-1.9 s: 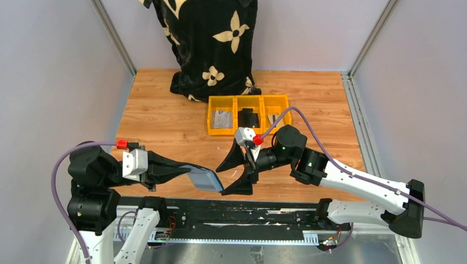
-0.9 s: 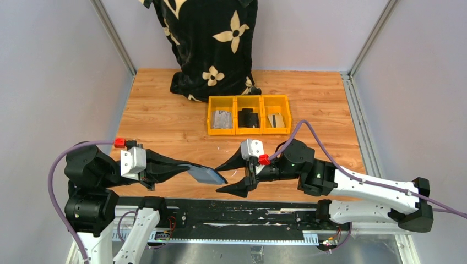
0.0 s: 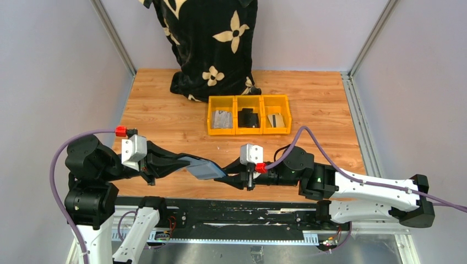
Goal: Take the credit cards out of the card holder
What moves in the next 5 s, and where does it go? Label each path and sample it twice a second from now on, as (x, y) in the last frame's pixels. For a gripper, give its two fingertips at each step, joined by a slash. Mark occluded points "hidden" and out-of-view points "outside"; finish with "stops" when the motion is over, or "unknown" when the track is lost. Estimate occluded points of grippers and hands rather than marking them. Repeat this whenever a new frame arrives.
black card holder with blue sleeves: (201, 168) (200, 168) (193, 163) (187, 158) (181, 158) (187, 153) (189, 156) (194, 163) (200, 167) (202, 170) (202, 172)
robot's left gripper: (190, 161)/(190, 161) (190, 161)/(190, 162) (190, 163)/(190, 163) (183, 148)/(192, 179) (176, 139)/(191, 165) (172, 137)/(187, 158) (174, 140)/(183, 152) (186, 146)/(193, 166) (192, 158)/(194, 167) (193, 162)/(194, 169) (194, 165)/(194, 166)
robot's right gripper: (214, 178)/(214, 172) (212, 175)/(212, 172) (204, 169)/(208, 158) (193, 154)/(195, 152) (184, 155)/(186, 153) (188, 150)/(190, 148) (205, 154)/(207, 152) (206, 167)/(207, 165) (210, 174)/(211, 171) (213, 175)/(213, 172) (215, 176)/(215, 174)

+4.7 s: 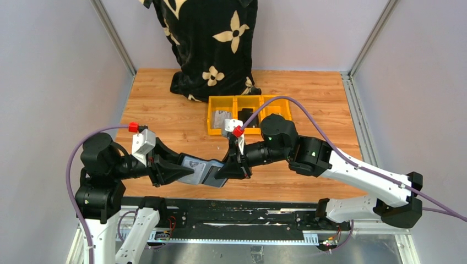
black card holder with blue sleeves: (202, 171) (202, 172) (201, 172) (196, 151) (194, 144) (193, 144) (195, 146) (195, 148) (196, 150) (194, 145) (194, 145)
silver-white credit card: (192, 170) (193, 171) (192, 171) (191, 150) (191, 145) (191, 144) (192, 146) (192, 148) (196, 150) (211, 152) (231, 131)
black credit card: (215, 176) (215, 177) (213, 176) (208, 152) hidden hidden (207, 151) (208, 154) (209, 157) hidden (204, 148)
robot's left gripper: (193, 162)/(194, 169) (195, 167)/(195, 168) (195, 169)/(195, 170) (193, 143)/(194, 143) (193, 136)/(193, 137) (193, 138)/(193, 138) (194, 141)/(194, 141) (197, 147)/(197, 148) (197, 147)/(197, 147) (194, 143)/(194, 144) (188, 142)/(188, 143)
robot's right gripper: (215, 175)/(215, 173) (214, 177)/(214, 175) (212, 175)/(211, 172) (224, 147)/(227, 132) (204, 153)/(205, 147) (199, 152)/(198, 148) (197, 150)/(196, 149) (196, 151)/(196, 151) (201, 154)/(201, 154) (214, 155)/(214, 155) (252, 124)/(252, 124)

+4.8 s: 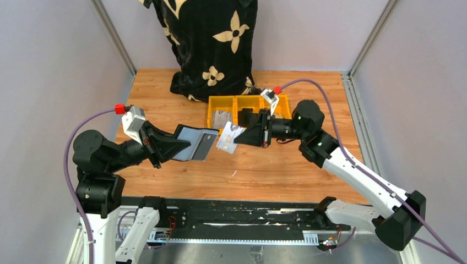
black card holder with blue sleeves: (195, 143) (193, 150) (193, 156) (195, 161) (196, 164) (197, 167) (199, 171) stops
silver-white credit card: (230, 137) (234, 118) (227, 115) (222, 117) (222, 118) hidden hidden hidden (222, 119) stops
black credit card: (205, 146) (201, 153) (200, 159) (201, 164) (202, 167) (203, 170) (204, 175) (205, 179) stops
robot's left gripper: (190, 140)/(190, 140) (188, 149)/(188, 149) (190, 156)/(190, 157) (189, 159)/(189, 159) (189, 160)/(190, 160) (191, 165)/(191, 165) (191, 172)/(191, 172) (189, 163)/(194, 185) (190, 172)/(192, 183) (192, 176)/(192, 176) (192, 175)/(192, 175)
robot's right gripper: (234, 139)/(234, 139) (252, 117)/(252, 117) (222, 113)/(222, 113) (220, 116)/(221, 116) (214, 105)/(226, 100) (207, 164)/(204, 144) (197, 178)/(195, 163) (195, 169)/(195, 169) (204, 165)/(204, 165) (202, 177)/(201, 165) (195, 173)/(195, 169)

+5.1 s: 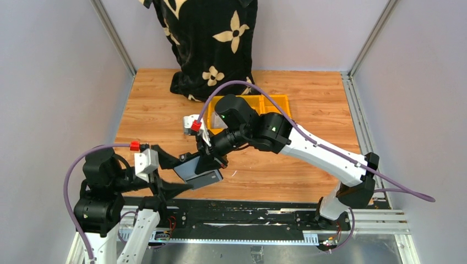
black card holder with blue sleeves: (198, 171) (196, 167) (194, 163) (191, 158) (187, 153) (191, 154) (195, 154) (191, 152) (188, 149) stops
black credit card: (204, 179) hidden hidden hidden (183, 161) (185, 163) (187, 165) (181, 161) (177, 155) stops
robot's left gripper: (190, 164)/(194, 185) (191, 167)/(194, 182) (191, 165)/(191, 166) (189, 161)/(190, 162) (184, 149)/(193, 174) (166, 137)/(185, 166) (171, 146)/(183, 176) (177, 152)/(182, 171) (179, 155)/(180, 158) (181, 147)/(182, 150) (183, 150)/(186, 156)
robot's right gripper: (195, 171)/(195, 171) (196, 167)/(196, 167) (195, 162)/(195, 153) (195, 158)/(195, 152) (194, 153)/(194, 152) (193, 148)/(193, 148) (206, 151)/(206, 151) (197, 151)/(197, 151) (195, 150)/(195, 150) (193, 149)/(193, 149) (198, 145)/(198, 145)

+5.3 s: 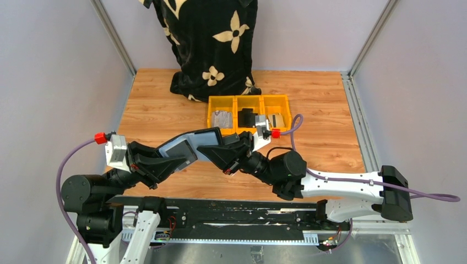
black card holder with blue sleeves: (190, 147) (193, 143) (195, 141) (198, 148) (199, 153) (200, 158) (200, 162) (199, 164) (198, 162) stops
black credit card: (182, 154) (186, 147) (189, 142) (192, 149) (192, 155) (191, 160) (192, 164) (195, 166) (195, 165) (196, 166) (206, 185)
robot's left gripper: (184, 152)/(186, 155) (189, 139)/(190, 140) (189, 144)/(191, 145) (193, 151)/(194, 152) (194, 154)/(195, 156) (194, 158)/(195, 160) (197, 165)/(197, 167) stops
robot's right gripper: (198, 145)/(198, 144) (213, 128)/(219, 122) (211, 131)/(217, 125) (201, 148)/(203, 144) (199, 150)/(200, 148) (198, 153)/(198, 153) (202, 159)/(202, 159) (207, 162)/(207, 162) (203, 168)/(202, 166) (202, 167)/(202, 167) (208, 167)/(208, 167)

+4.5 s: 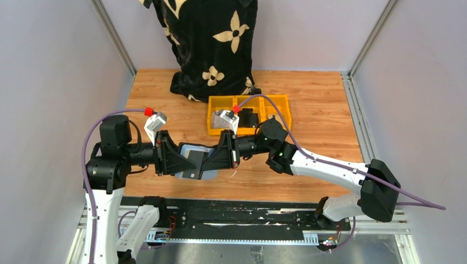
black credit card: (195, 164) (205, 184) (215, 203) (255, 192) (266, 183) stops
robot's left gripper: (196, 163)/(196, 165) (196, 165)/(196, 167) (196, 161)/(196, 163) (195, 159)/(195, 161) (193, 162)/(194, 164) (193, 165)/(193, 168) (191, 158)/(194, 169) (188, 159)/(191, 170) (189, 163)/(191, 172) (189, 163)/(192, 175) (188, 161)/(192, 178)
robot's right gripper: (201, 168)/(201, 168) (208, 167)/(208, 167) (203, 167)/(202, 166) (205, 163)/(205, 163) (214, 156)/(217, 145) (213, 164)/(212, 143) (205, 158)/(205, 158) (205, 157)/(205, 157) (203, 158)/(203, 158) (201, 160)/(201, 160) (201, 162)/(201, 162)

